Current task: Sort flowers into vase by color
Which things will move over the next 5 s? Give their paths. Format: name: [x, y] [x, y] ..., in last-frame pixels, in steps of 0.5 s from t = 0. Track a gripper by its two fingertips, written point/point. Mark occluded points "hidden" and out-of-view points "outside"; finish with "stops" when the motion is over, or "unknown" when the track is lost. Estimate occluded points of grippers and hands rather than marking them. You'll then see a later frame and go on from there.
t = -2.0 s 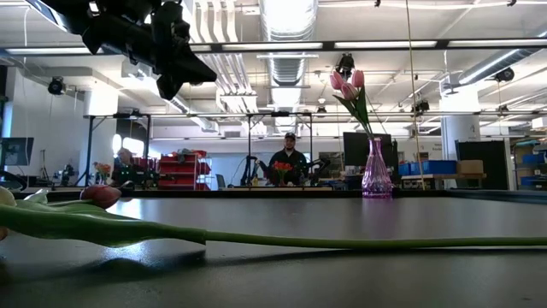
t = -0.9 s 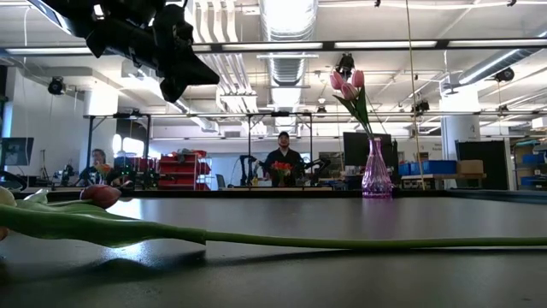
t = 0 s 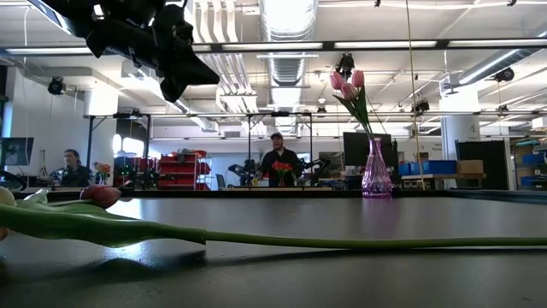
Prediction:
robot's left gripper: [219, 82]/[219, 82] [219, 82]/[219, 82] [219, 81]/[219, 81] [219, 82]/[219, 82] [219, 82]/[219, 82] [218, 82]/[218, 82] [220, 75]/[220, 75] [220, 76]/[220, 76] [212, 84]/[212, 84] [197, 61]/[197, 61] [172, 25]/[172, 25]
robot's right gripper: outside outside outside outside outside outside outside outside outside [404, 26]/[404, 26] [418, 10]/[418, 10]

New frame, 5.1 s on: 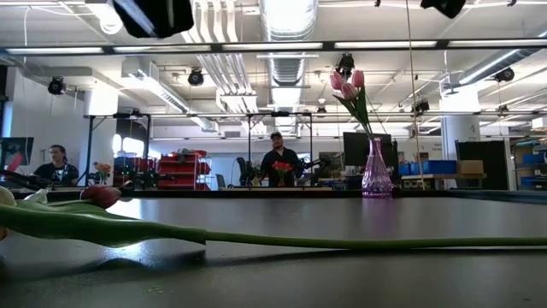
pink tulip with long green stem: [239, 238] [239, 238] [232, 228] [222, 216] hidden [309, 3] [296, 19] [295, 33] [303, 39] [299, 43] [299, 33]
robot's left gripper: [164, 33]/[164, 33] [130, 148]/[113, 141] [77, 213]/[33, 224] outside outside outside outside [293, 15]/[293, 15] [300, 19]/[300, 19] [296, 23]/[296, 21] [296, 26]/[295, 1]
robot's right gripper: [422, 6]/[422, 6] outside outside outside outside [414, 6]/[414, 6] [382, 8]/[381, 10] [331, 20]/[327, 19] [304, 35]/[301, 32] [299, 32]/[299, 32] [297, 33]/[297, 33]

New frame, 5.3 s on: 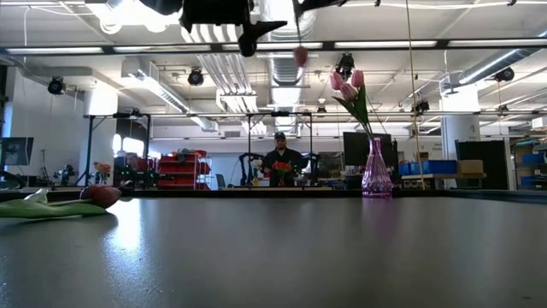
pink tulip with long green stem: [298, 27] [336, 18] [363, 18] [376, 31] [388, 44] [385, 48] [380, 52] [376, 57] [374, 63] [370, 69] [369, 73]
robot's left gripper: [290, 21]/outside [285, 34]/[286, 10] [280, 32]/[281, 9] [255, 35]/[257, 12] [245, 36]/[247, 13] stops
robot's right gripper: [303, 11]/[303, 11] outside outside outside [382, 25]/[382, 25] [382, 31]/[382, 31] [375, 36]/[375, 36] [369, 39]/[370, 39] [369, 42]/[369, 42] [366, 53]/[368, 55] [367, 61]/[377, 66]

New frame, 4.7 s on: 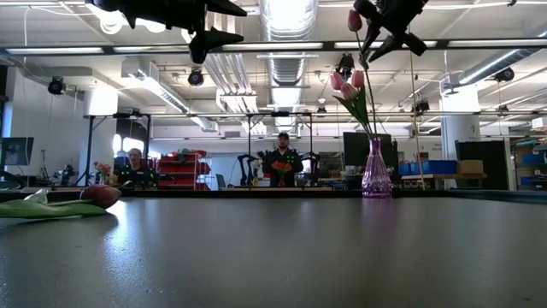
pink tulip with long green stem: [366, 70] [371, 75] [370, 75] [356, 75] [355, 74] [354, 75] [354, 76] [356, 79] [363, 91] [367, 99] [368, 104]
robot's right gripper: [362, 56]/[368, 61] [373, 66]/[381, 70] [369, 47]/[380, 52] [373, 16]/[384, 23] [351, 19]/[356, 28] [340, 30]/[345, 35] [329, 30]/[339, 37] [327, 31]/[334, 35] [342, 44]/[342, 44] [352, 60]/[353, 60] [354, 64]/[359, 64]

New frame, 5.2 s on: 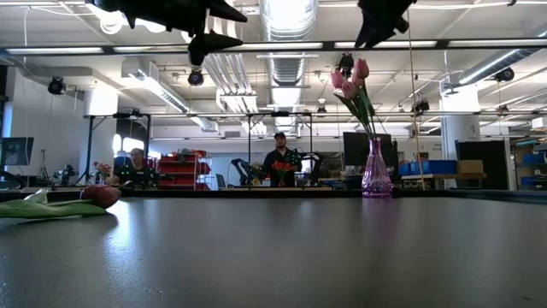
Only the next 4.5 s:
dark pink tulip with green leaf: [58, 204] [58, 204] [58, 204] [58, 204] [58, 204] [58, 204] [58, 204] [58, 204] [58, 204] [75, 185]
robot's left gripper: [243, 43]/[248, 23] [233, 70]/[240, 61] [184, 95]/[184, 95] [73, 116]/[94, 110] [49, 177]/[75, 178] [73, 198]/[87, 199] [124, 153]/[124, 153] [122, 119]/[125, 118] [52, 190]/[77, 190] [66, 210]/[72, 210]
robot's right gripper: [357, 50]/[364, 52] [388, 27]/[391, 28] [418, 35]/[418, 35] [420, 39]/[420, 39] [416, 36]/[416, 36] [414, 34]/[414, 34] [414, 31]/[414, 31] [412, 28]/[412, 28] [410, 25]/[410, 26] [407, 22]/[407, 22]

